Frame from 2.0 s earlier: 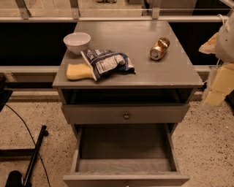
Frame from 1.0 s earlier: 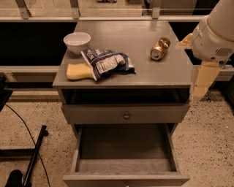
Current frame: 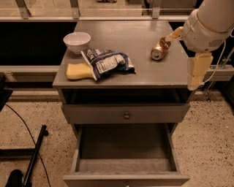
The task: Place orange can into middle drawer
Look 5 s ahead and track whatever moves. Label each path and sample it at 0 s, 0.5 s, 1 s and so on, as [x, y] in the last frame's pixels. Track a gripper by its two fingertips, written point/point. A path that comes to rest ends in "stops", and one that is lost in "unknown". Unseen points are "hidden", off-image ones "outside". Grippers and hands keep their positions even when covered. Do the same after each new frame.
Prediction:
robot gripper: [165, 39]/[191, 89] [158, 26]/[191, 75] [153, 22]/[192, 66] [150, 24]/[193, 60] [148, 25]/[195, 54] [148, 26]/[194, 53] [147, 26]/[193, 52] [150, 28]/[195, 50] [152, 30]/[196, 50] [153, 32]/[194, 50] [151, 34]/[189, 51]

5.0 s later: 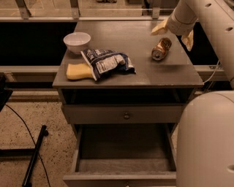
orange can: [162, 49] [162, 49] [162, 49] [161, 49] [160, 49] [159, 49] [158, 50] [162, 50] [166, 50] [170, 65] [175, 77]
robot gripper: [151, 34]/[189, 51] [152, 40]/[179, 52] [154, 45]/[168, 53] [152, 46]/[167, 53] [151, 47]/[166, 53] [150, 48]/[165, 54] [149, 49]/[164, 56] [154, 48]/[169, 58] [158, 46]/[173, 60] [163, 62]/[178, 75] [168, 75]/[182, 87]

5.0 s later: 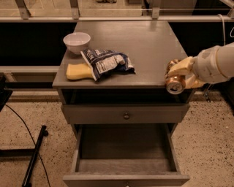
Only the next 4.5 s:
orange can: [175, 77] [165, 97] [159, 123] [155, 130] [151, 137] [145, 151] [142, 159] [142, 155] [141, 153] [140, 153]
robot gripper: [168, 75]/[182, 87] [159, 95]/[172, 106] [154, 122]/[166, 132] [150, 129]/[161, 139] [146, 136]/[157, 145] [140, 149]/[150, 157] [137, 156]/[147, 163] [137, 152]/[147, 159] [137, 150]/[147, 157] [135, 150]/[145, 157]

